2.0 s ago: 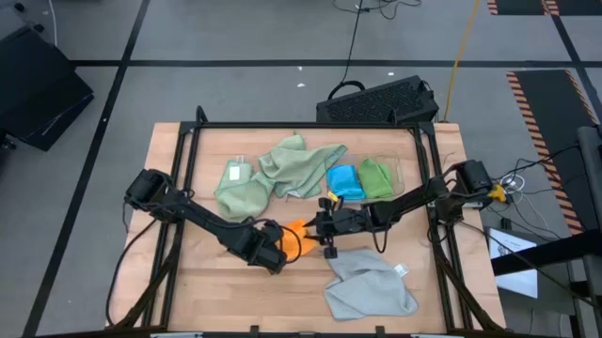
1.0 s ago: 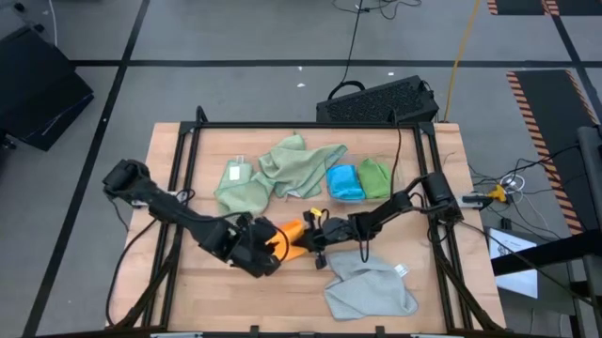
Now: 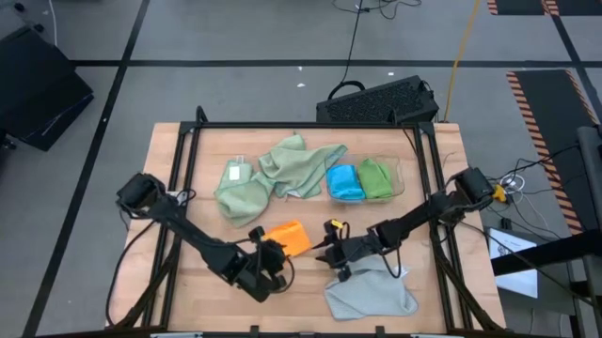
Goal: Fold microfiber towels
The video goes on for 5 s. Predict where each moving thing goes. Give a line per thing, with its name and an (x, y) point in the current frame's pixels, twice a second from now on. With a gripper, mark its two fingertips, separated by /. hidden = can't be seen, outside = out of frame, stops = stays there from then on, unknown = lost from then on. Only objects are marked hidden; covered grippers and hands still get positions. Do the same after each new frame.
orange microfiber towel: (286, 241) (285, 241) (286, 235) (286, 234) (291, 234) (301, 224) (324, 193) (367, 161) (381, 160) stops
robot's left gripper: (285, 246)/(289, 254) (282, 251)/(286, 269) (275, 246)/(276, 249) (279, 243)/(279, 244) (288, 243)/(288, 244) (291, 239)/(293, 244) (282, 207)/(288, 221) (278, 194)/(284, 208) (277, 181)/(283, 195) stops
robot's right gripper: (315, 257)/(313, 248) (315, 257)/(312, 247) (314, 258)/(311, 247) (306, 254)/(303, 242) (300, 249)/(298, 232) (302, 234)/(302, 233) (327, 192)/(327, 192) (376, 158)/(376, 157) (385, 162)/(386, 162) (388, 155)/(388, 154) (384, 165)/(385, 162)

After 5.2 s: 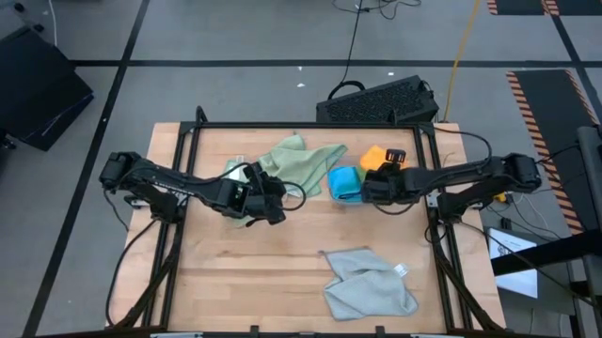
orange microfiber towel: (382, 163) (381, 170) (381, 173) (380, 176) stops
robot's left gripper: (277, 177)/(283, 191) (278, 181)/(284, 195) (278, 185)/(284, 199) (280, 187)/(285, 202) (280, 190)/(285, 204) (280, 190)/(285, 205) (280, 191)/(285, 206) (280, 192)/(284, 207) (275, 191)/(279, 205) (262, 182)/(265, 195) (258, 180)/(255, 192)
robot's right gripper: (383, 168)/(384, 164) (377, 183)/(380, 172) (376, 190)/(381, 176) (375, 183)/(376, 180) (384, 185)/(384, 185) (383, 190)/(383, 190) (378, 165)/(378, 165) (381, 165)/(381, 165) (382, 169)/(382, 169) (374, 170)/(374, 170) (363, 194)/(363, 194)

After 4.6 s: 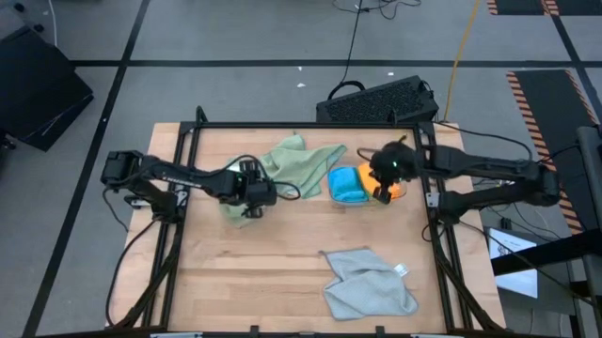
pale green microfiber towel: (242, 192) (242, 192) (242, 192) (245, 189) (250, 202) (255, 215) (259, 225) (258, 225) (258, 225) (265, 224) (270, 207)
robot's left gripper: (259, 179)/(261, 192) (258, 179)/(255, 189) (258, 184)/(258, 184) (260, 178)/(260, 179) (261, 198)/(261, 199) (249, 219)/(249, 220) (232, 247)/(232, 248) (230, 250)/(230, 251) (229, 249)/(229, 250) (226, 242)/(226, 243) (226, 190)/(227, 190)
robot's right gripper: (370, 175)/(370, 175) (363, 197)/(363, 197) (349, 205)/(349, 205) (319, 213)/(319, 211) (287, 229)/(288, 218) (286, 251)/(284, 240) (290, 232)/(291, 218) (294, 215)/(293, 200) (290, 210)/(290, 204) (296, 204)/(296, 203) (316, 177)/(316, 177)

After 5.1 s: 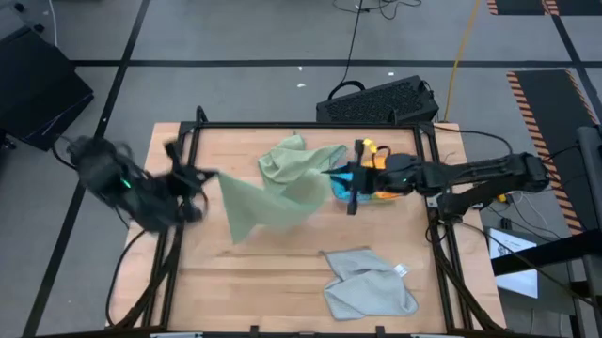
pale green microfiber towel: (271, 203) (276, 224) (281, 245) (284, 259) stops
robot's left gripper: (220, 172)/(220, 173) (200, 168)/(200, 168) (224, 244)/(224, 244) (229, 317)/(229, 317) (235, 290)/(235, 290) (222, 270)/(222, 271) (228, 270)/(228, 271) (231, 264)/(232, 266) (232, 267)/(235, 274) (229, 287)/(233, 293) (221, 269)/(230, 273)
robot's right gripper: (322, 172)/(322, 172) (331, 161)/(331, 161) (327, 235)/(327, 235) (328, 279)/(328, 279) (343, 273)/(343, 273) (335, 240)/(335, 240) (334, 230)/(334, 230) (332, 226)/(333, 219) (336, 243)/(336, 233) (333, 254)/(334, 244) (320, 244)/(319, 234)

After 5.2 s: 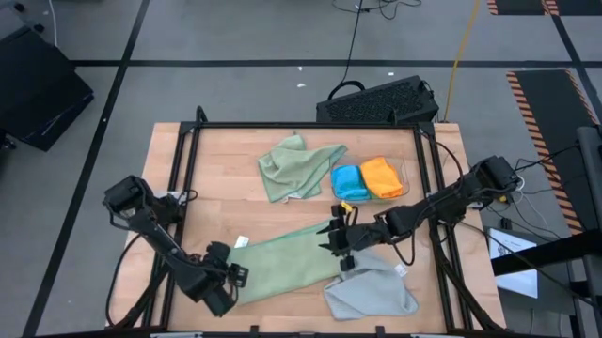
pale green microfiber towel: (285, 263) (290, 259) (294, 256) (299, 252) stops
robot's left gripper: (220, 262)/(234, 266) (225, 261)/(235, 263) (237, 245)/(238, 246) (243, 233)/(243, 234) (250, 233)/(250, 233) (252, 232)/(252, 232) (253, 234)/(253, 234) (236, 248)/(243, 256) (233, 255)/(242, 264) (233, 242)/(242, 250) (240, 245)/(252, 252)
robot's right gripper: (319, 244)/(317, 234) (318, 247)/(316, 237) (302, 238)/(301, 228) (267, 236)/(264, 223) (260, 240)/(254, 226) (259, 238)/(255, 229) (255, 233)/(255, 233) (263, 229)/(263, 229) (276, 230)/(276, 230) (279, 238)/(279, 238) (279, 238)/(279, 238)

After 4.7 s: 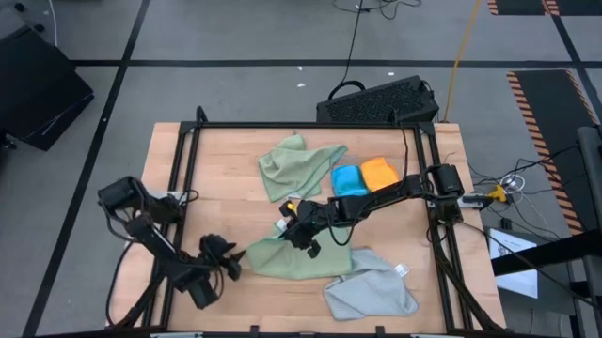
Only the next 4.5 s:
pale green microfiber towel: (302, 252) (302, 252) (303, 253) (293, 256) (277, 249) (279, 235) (282, 232) (281, 218) stops
robot's left gripper: (236, 243)/(244, 251) (245, 247)/(257, 255) (249, 254)/(249, 255) (255, 252)/(255, 253) (243, 227)/(243, 227) (248, 203)/(248, 203) (259, 238)/(259, 239) (245, 172)/(246, 172) (252, 188)/(252, 188) (255, 213)/(255, 214)
robot's right gripper: (279, 238)/(279, 238) (280, 237)/(280, 237) (279, 231)/(279, 231) (286, 247)/(286, 247) (310, 232)/(310, 232) (306, 211)/(306, 211) (313, 222)/(313, 222) (301, 177)/(301, 177) (297, 188)/(297, 188) (301, 215)/(301, 215)

